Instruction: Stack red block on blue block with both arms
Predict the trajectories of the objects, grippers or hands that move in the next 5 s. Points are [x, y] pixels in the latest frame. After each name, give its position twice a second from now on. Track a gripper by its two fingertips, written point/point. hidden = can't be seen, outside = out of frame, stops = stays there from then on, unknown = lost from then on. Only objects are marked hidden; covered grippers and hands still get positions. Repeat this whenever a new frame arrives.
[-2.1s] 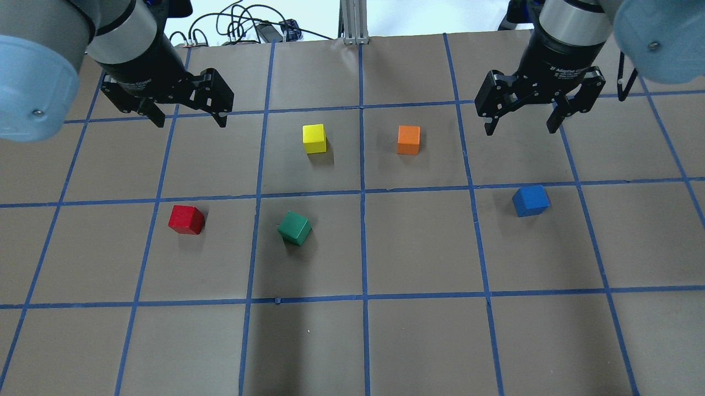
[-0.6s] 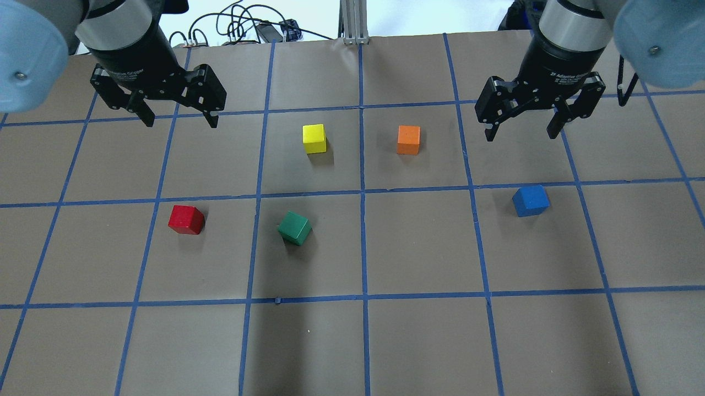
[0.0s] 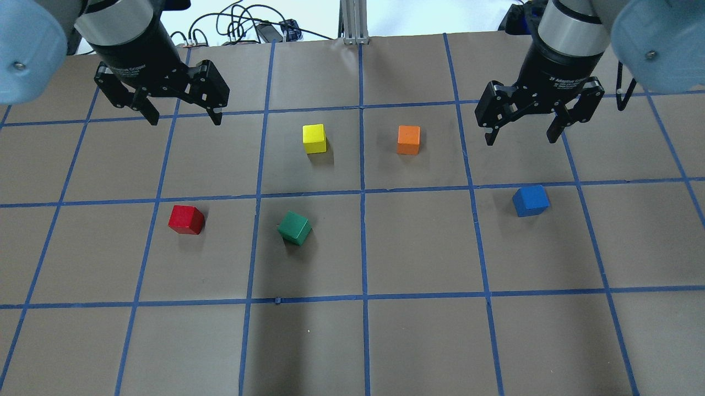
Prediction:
red block: [186, 220] [186, 220] [186, 220] [186, 220] [186, 220] [186, 220] [193, 196] [273, 177] [338, 189] [376, 203] [376, 196]
robot's left gripper: [159, 120]/[216, 120] [150, 126]/[207, 125] [133, 163]/[181, 162] [144, 201]/[183, 203] [159, 217]/[196, 218] [173, 218]/[202, 220] [185, 193]/[207, 194] [258, 167]/[282, 168] [346, 197]/[371, 193] [373, 214]/[396, 210] [361, 189]/[383, 184]

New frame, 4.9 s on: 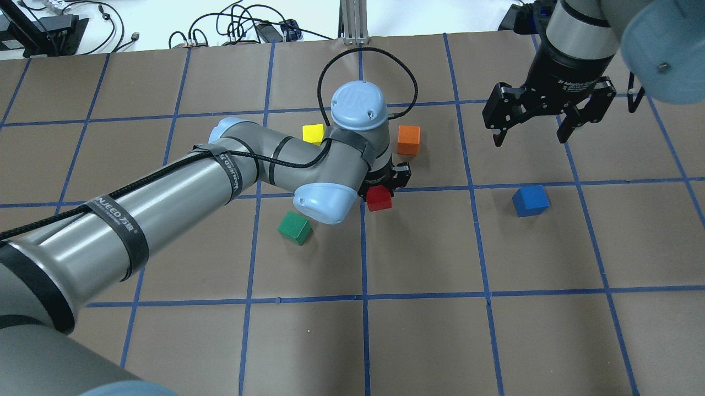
red block: [378, 197] [371, 193] [365, 188] [358, 184] stops
robot's left gripper: [366, 197]/[388, 192] [351, 183]/[372, 178] [342, 183]/[370, 176] [313, 157]/[353, 148] [225, 127]/[271, 124] [152, 119]/[205, 122] [138, 117]/[194, 122] [139, 128]/[195, 132] stops
robot's right gripper: [499, 141]/[557, 139] [498, 141]/[557, 139] [499, 141]/[557, 139] [498, 145]/[556, 143] [486, 135]/[542, 133] [429, 127]/[477, 121] [381, 146]/[423, 139] [355, 166]/[394, 160] [346, 177]/[384, 170] [338, 184]/[376, 177] [342, 187]/[375, 182]

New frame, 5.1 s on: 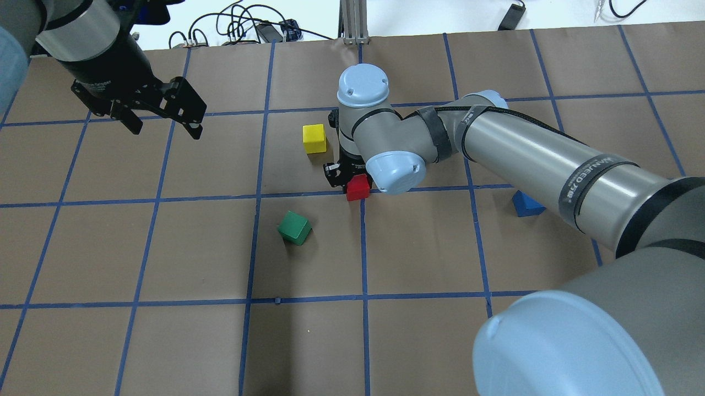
red block: [357, 185] [395, 165] [432, 146] [515, 156] [537, 172] [541, 181] [542, 185] [542, 191] stops
robot's right gripper: [345, 188]/[371, 183] [354, 169]/[378, 166] [435, 143]/[462, 143] [503, 157]/[532, 155] [526, 176]/[552, 172] [533, 185]/[557, 180] [533, 189]/[557, 184] [531, 193]/[555, 188] [530, 196]/[554, 191] [525, 195]/[566, 187] [534, 175]/[579, 170]

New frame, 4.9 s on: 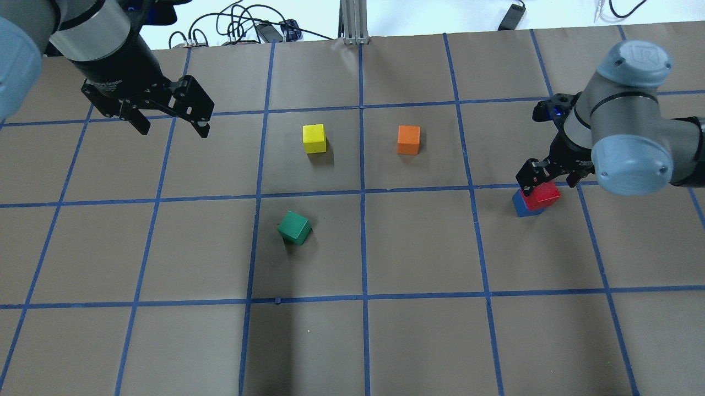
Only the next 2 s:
robot's right gripper: [530, 184]/[573, 177] [533, 152]/[585, 149] [487, 141]/[544, 136] [488, 141]/[547, 137] [513, 132]/[573, 131]

